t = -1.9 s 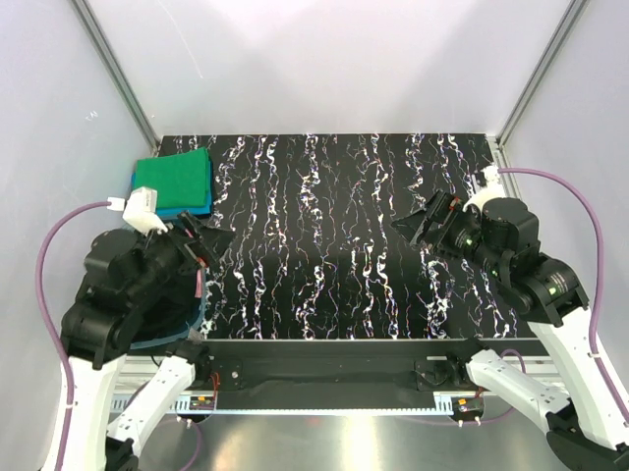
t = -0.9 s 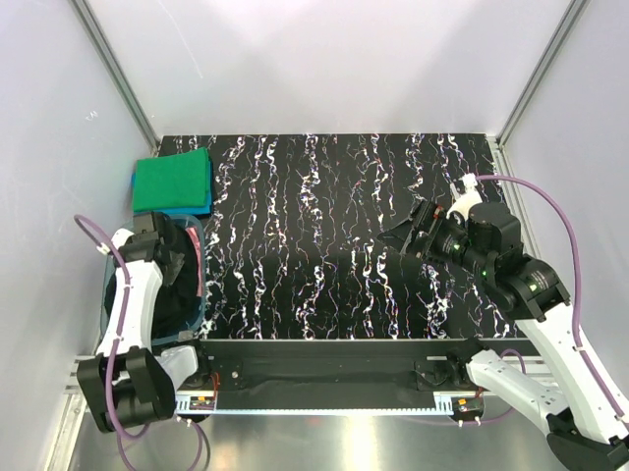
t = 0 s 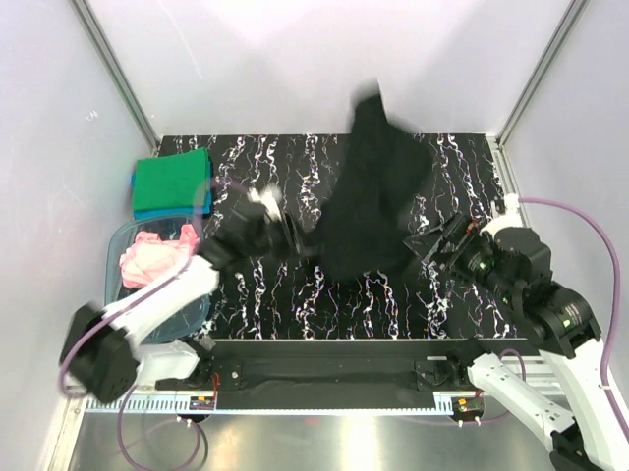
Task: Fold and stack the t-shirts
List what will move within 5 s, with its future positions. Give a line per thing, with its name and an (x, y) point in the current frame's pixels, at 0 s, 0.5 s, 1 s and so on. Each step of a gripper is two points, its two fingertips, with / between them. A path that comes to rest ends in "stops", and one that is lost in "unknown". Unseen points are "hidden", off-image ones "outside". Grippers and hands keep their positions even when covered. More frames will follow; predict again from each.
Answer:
black t-shirt: (371, 196) (368, 259) (368, 259) (368, 259) (395, 219) (395, 233) (395, 234) (395, 234) (381, 194) (357, 193) (360, 220)
left gripper: (313, 251)/(311, 244) (309, 258)/(304, 244) (300, 250)/(302, 237) (295, 242)/(300, 235) (254, 161)/(254, 157) (286, 225)/(296, 219) (313, 219)/(323, 211) (326, 211)/(331, 207) (286, 123)/(288, 119) (255, 203)/(256, 199) (259, 259)/(261, 255)
right gripper: (404, 240)/(413, 253) (393, 249)/(403, 259) (395, 231)/(405, 241) (399, 217)/(404, 221) (448, 121)/(450, 125) (439, 205)/(445, 213) (422, 232)/(432, 240) (419, 232)/(423, 235) (460, 113)/(462, 117) (462, 200)/(464, 204) (415, 204)/(424, 209)

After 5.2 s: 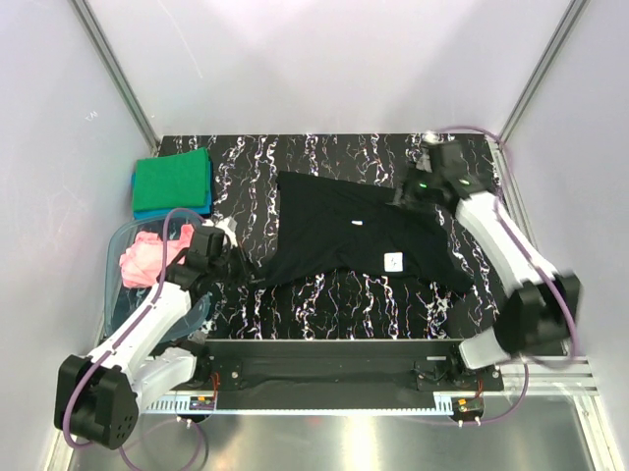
black t-shirt: (362, 234) (362, 234) (362, 234) (362, 231) (368, 229) (378, 233) (378, 233) (378, 233) (378, 233) (378, 231) (360, 207)
left gripper: (262, 284)/(264, 281) (263, 285)/(265, 282) (264, 285)/(266, 282) (262, 268)/(264, 265) (288, 242)/(289, 238) (337, 246)/(339, 242) (317, 234)/(323, 228) (261, 190)/(276, 180) (276, 193)/(291, 184) (286, 186)/(289, 183) (265, 157)/(267, 153)
right gripper: (391, 203)/(404, 209) (327, 212)/(341, 210) (328, 211)/(336, 211) (346, 197)/(350, 198) (389, 204)/(400, 208) (395, 237)/(417, 242) (345, 209)/(361, 209) (323, 229)/(339, 225) (336, 247)/(350, 242) (352, 240)/(356, 239) (374, 192)/(377, 194)

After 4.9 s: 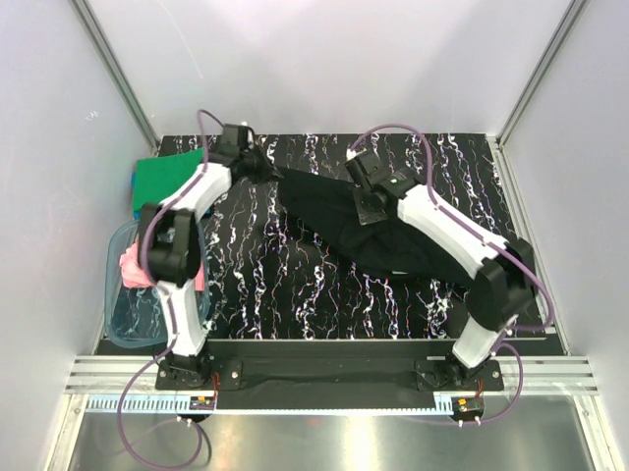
black t-shirt: (378, 228) (307, 150) (339, 217) (342, 255) (349, 284) stops
left gripper: (281, 179)/(283, 176) (221, 96)/(222, 92) (237, 169)/(238, 165) (254, 196)/(256, 192) (259, 250)/(261, 247) (258, 259)/(261, 256) (258, 259)/(260, 256) (259, 259)/(261, 256) (259, 259)/(261, 256) (247, 268)/(256, 260) (239, 263)/(251, 255)
right gripper: (362, 224)/(366, 224) (408, 105)/(409, 110) (451, 176)/(452, 180) (435, 192)/(437, 197) (424, 223)/(432, 226) (418, 230)/(430, 237) (410, 227)/(423, 236) (411, 227)/(424, 236) (412, 228)/(425, 237) (425, 240)/(435, 249) (436, 246)/(441, 251)

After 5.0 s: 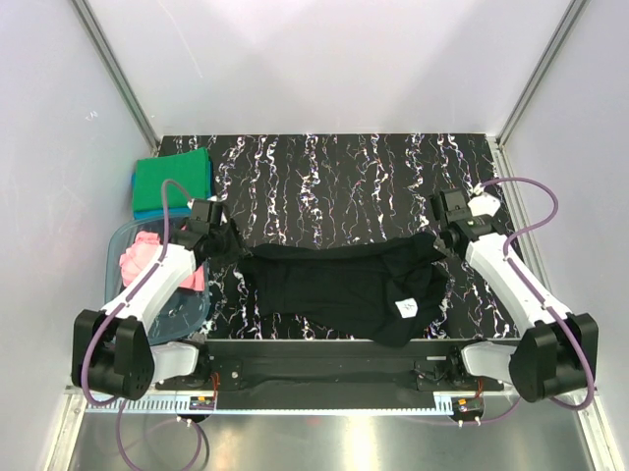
black t-shirt: (349, 287) (360, 287) stops
left gripper: (239, 262)/(251, 254) (238, 258)/(252, 248) (247, 259)/(263, 247) (257, 258)/(267, 247) (253, 250)/(263, 240) (249, 249)/(259, 238) (248, 249)/(259, 238) (254, 258)/(266, 246) (257, 267)/(269, 255) (255, 257)/(264, 247) (247, 251)/(257, 241)
right gripper: (436, 246)/(441, 251) (466, 255)/(469, 256) (470, 261)/(474, 262) (470, 261)/(474, 262) (470, 261)/(474, 262) (470, 261)/(474, 262) (470, 261)/(474, 262) (469, 259)/(473, 260) (469, 256)/(473, 258) stops

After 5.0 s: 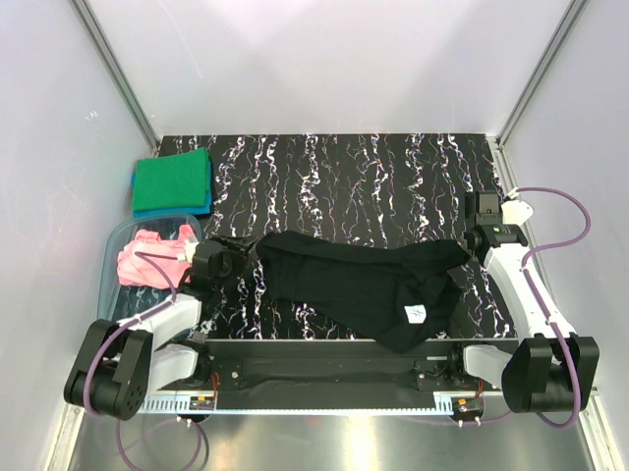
black t-shirt: (364, 287) (364, 287) (364, 285) (369, 228) (390, 188) (395, 215) (366, 211) (407, 164) (408, 288) (367, 266) (346, 221)
left gripper: (247, 251)/(257, 240) (253, 251)/(259, 245) (254, 241)/(258, 237) (225, 164)/(227, 160) (201, 116)/(201, 111) (216, 116)/(216, 112) (238, 101)/(238, 97) (197, 128)/(196, 124) (187, 184)/(185, 178) (233, 147)/(233, 143) (248, 140)/(249, 137)
right gripper: (468, 253)/(472, 255) (468, 253)/(472, 255) (464, 239)/(468, 242) (518, 136)/(519, 140) (593, 101)/(595, 106) (583, 98)/(585, 103) (508, 61)/(509, 66) (601, 104)/(603, 110) outside (505, 99)/(506, 104) (450, 112)/(451, 116)

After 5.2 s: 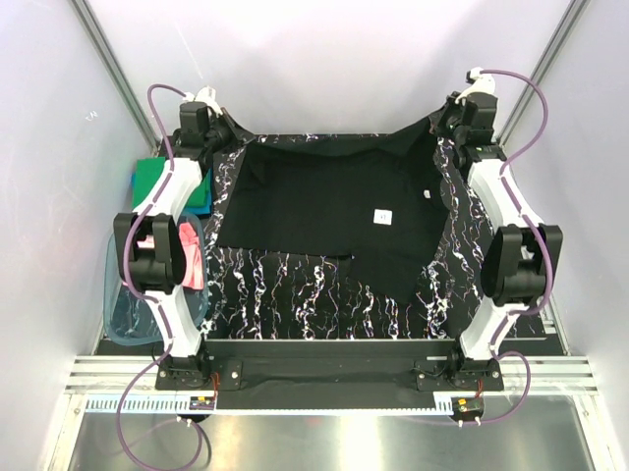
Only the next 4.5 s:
black t-shirt: (339, 206) (337, 213) (335, 218) (334, 219) (335, 217) (332, 214) (332, 209) (332, 214) (332, 218) (331, 220)
left gripper: (253, 138)/(254, 135) (240, 138)/(241, 135) (237, 143)/(238, 140) (237, 146)/(239, 143) (238, 132)/(239, 129) (240, 126)/(241, 123) (240, 118)/(241, 115) (240, 130)/(241, 127) (236, 158)/(238, 155) (237, 187)/(246, 183)
right gripper: (429, 117)/(431, 121) (434, 135)/(436, 139) (442, 169)/(444, 173) (441, 182)/(443, 186) (440, 159)/(442, 163) (423, 146)/(425, 150) (423, 118)/(425, 122) (434, 142)/(436, 145) (435, 184)/(437, 187) (436, 208)/(444, 219)

